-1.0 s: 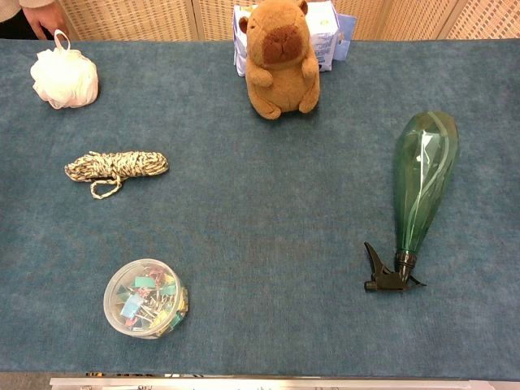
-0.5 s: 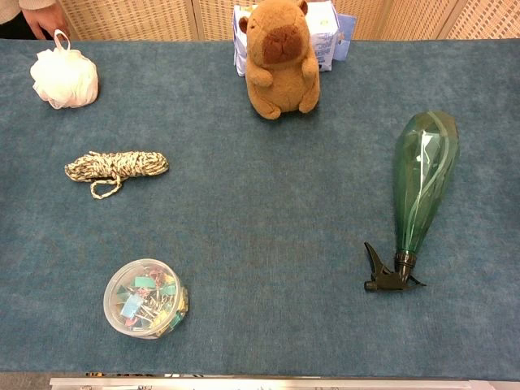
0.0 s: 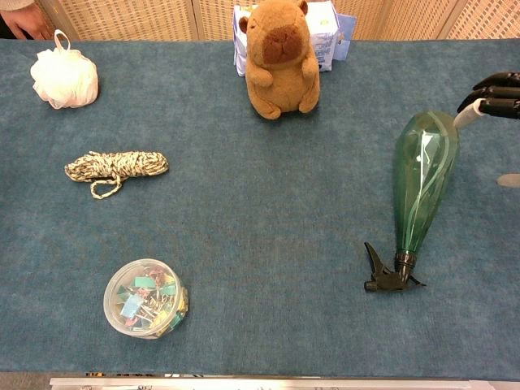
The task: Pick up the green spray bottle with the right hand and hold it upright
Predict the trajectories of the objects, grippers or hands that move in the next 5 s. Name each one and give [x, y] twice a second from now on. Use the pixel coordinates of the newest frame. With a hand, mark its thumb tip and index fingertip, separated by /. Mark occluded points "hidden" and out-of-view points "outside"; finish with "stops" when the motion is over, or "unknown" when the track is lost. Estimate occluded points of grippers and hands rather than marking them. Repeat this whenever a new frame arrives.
green spray bottle: [418, 193] [418, 193] [418, 193] [418, 193] [418, 193] [421, 195] [418, 192] [417, 179] [410, 150] [408, 114] [421, 108]
right robot hand: [498, 180]/[454, 124] [479, 198]/[419, 158] [464, 197]/[400, 168] [444, 197]/[380, 175] [442, 208]/[377, 188] [443, 211]/[379, 191] [438, 210]/[385, 187] [434, 201]/[393, 169] [416, 180]/[391, 132] [400, 154]/[390, 95] [410, 132]/[420, 92]
human hand on the left: [23, 39]/[47, 40] [40, 39]/[62, 37] [50, 39]/[73, 38] [8, 37]/[31, 38] outside outside [7, 36]/[21, 38] [4, 35]/[16, 39] outside outside outside

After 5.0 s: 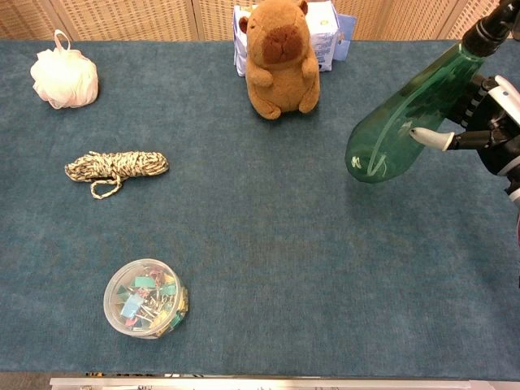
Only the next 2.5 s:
green spray bottle: [421, 108] [415, 119] [405, 136] [394, 136] stops
right robot hand: [410, 132]/[420, 92] [405, 147]/[415, 108] [399, 165]/[410, 116] [407, 171]/[423, 91] [451, 166]/[469, 70] [498, 161]/[514, 58]

